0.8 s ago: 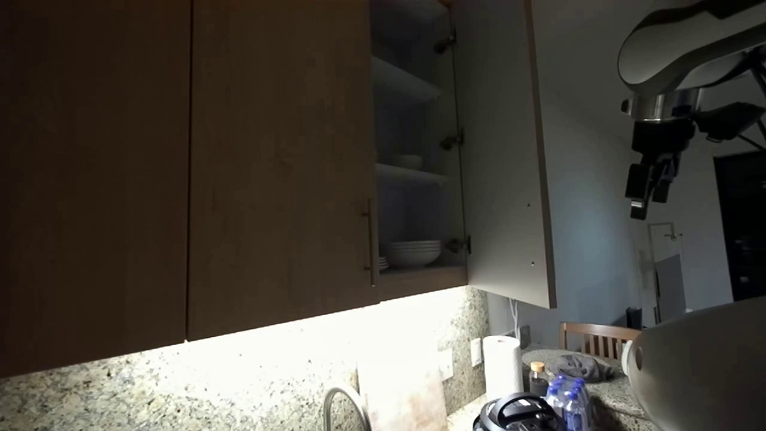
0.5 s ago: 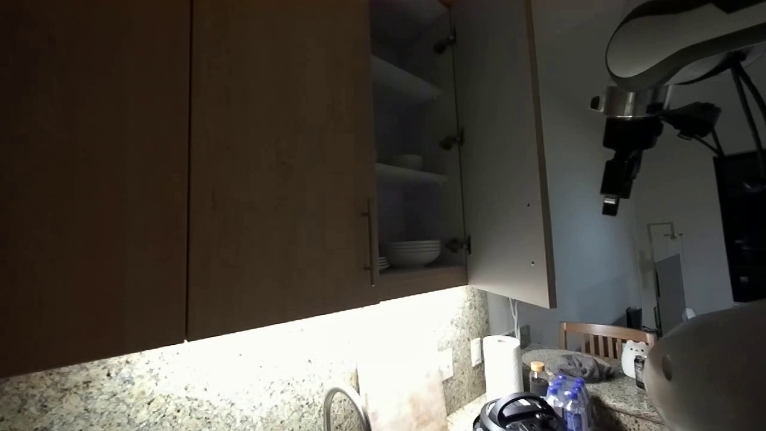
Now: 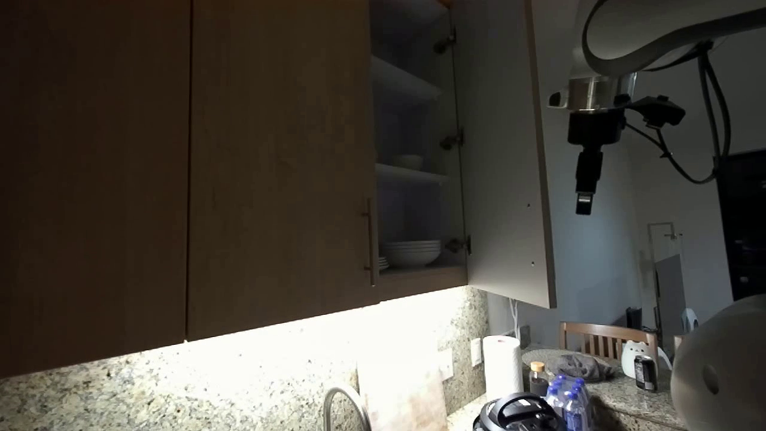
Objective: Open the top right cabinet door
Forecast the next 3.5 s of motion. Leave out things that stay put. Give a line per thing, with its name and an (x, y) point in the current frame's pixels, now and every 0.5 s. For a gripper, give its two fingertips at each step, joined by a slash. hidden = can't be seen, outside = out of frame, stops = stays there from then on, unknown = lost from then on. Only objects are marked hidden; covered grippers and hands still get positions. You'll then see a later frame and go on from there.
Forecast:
gripper: (587, 196)/(583, 212) (579, 187)/(581, 204) (546, 174)/(550, 191) (491, 181)/(483, 198) (487, 184)/(477, 201) (488, 212)/(465, 219) (464, 208)/(427, 212) (444, 216)/(405, 220)

